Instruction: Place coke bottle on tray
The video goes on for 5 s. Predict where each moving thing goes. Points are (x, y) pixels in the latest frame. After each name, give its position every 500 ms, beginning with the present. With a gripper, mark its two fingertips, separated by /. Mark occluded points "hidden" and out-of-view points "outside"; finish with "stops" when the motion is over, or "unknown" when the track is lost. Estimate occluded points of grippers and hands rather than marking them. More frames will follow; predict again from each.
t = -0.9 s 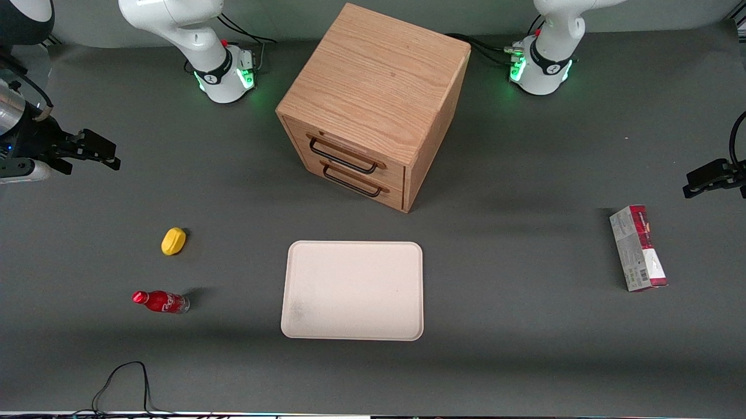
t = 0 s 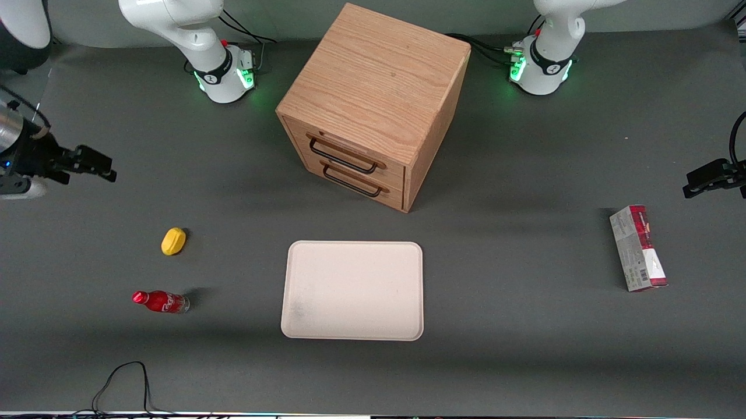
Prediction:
red coke bottle: (163, 303) (163, 303) (163, 303) (163, 303) (164, 303) (167, 298) (178, 284) (231, 296) (284, 307) (291, 310) (289, 311)
gripper: (71, 179)/(114, 177) (80, 256)/(120, 255) (115, 297)/(152, 295) (127, 301)/(162, 298) (138, 301)/(154, 299) (143, 302)/(155, 301) (140, 271)/(154, 270) (211, 268)/(225, 268) (274, 299)/(286, 300) (276, 303)/(291, 304) (264, 304)/(300, 305)

